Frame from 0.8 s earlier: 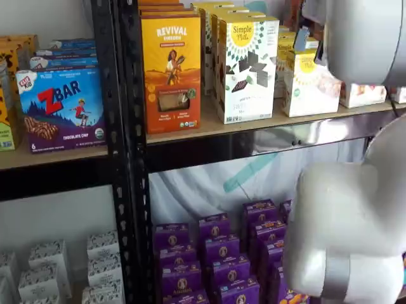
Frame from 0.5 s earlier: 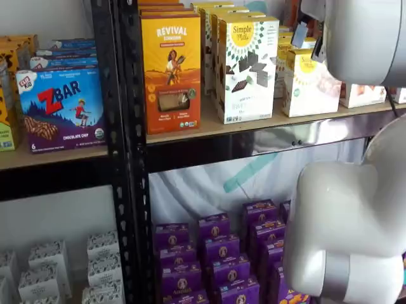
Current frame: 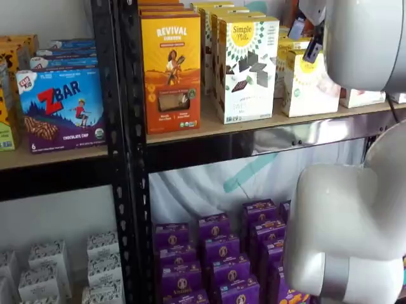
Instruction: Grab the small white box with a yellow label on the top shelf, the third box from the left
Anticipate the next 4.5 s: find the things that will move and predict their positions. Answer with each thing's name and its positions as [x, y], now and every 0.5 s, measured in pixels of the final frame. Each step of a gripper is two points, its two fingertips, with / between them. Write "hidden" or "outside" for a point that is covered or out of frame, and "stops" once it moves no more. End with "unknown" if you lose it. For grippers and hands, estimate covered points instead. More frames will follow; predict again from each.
robot gripper: [308, 61]/[293, 39] [312, 68]/[296, 47] [317, 75]/[300, 53] [316, 80]/[301, 58] [315, 84]/[300, 61] [313, 85]/[300, 64] [312, 84]/[302, 67] [313, 84]/[304, 69] stops

